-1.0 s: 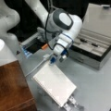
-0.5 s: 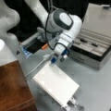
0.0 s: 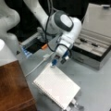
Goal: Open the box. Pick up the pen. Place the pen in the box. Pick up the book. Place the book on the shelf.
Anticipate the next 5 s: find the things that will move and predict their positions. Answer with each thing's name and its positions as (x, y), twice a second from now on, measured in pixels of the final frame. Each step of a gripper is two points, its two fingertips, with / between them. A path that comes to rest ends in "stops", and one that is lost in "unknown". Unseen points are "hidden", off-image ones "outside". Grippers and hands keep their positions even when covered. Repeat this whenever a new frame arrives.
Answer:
white spiral notebook: (57, 85) (60, 83) (60, 80) (59, 73) (58, 67) (54, 59) (47, 51) (40, 46) (28, 49) (17, 56) (11, 62)
gripper: (52, 67)/(52, 67) (54, 65)/(53, 66) (57, 62)/(57, 62) (57, 54)/(57, 55) (57, 45)/(57, 46) (56, 38)/(55, 39) (52, 25)/(51, 26) (47, 21)/(47, 22) (35, 25)/(35, 26) (25, 31)/(25, 31) (16, 42)/(15, 43)

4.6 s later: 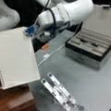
white spiral notebook: (15, 58) (11, 63) (7, 67) (6, 68) (4, 69) stops
gripper: (24, 33)/(24, 34) (15, 42)/(14, 43) (13, 43)/(13, 43) (11, 44)/(11, 44) (7, 45)/(7, 45) (8, 45)/(7, 46) (12, 42)/(11, 45) (22, 34)/(18, 38) (39, 16)/(35, 22) (63, 11)/(60, 16) (71, 25)/(73, 23)

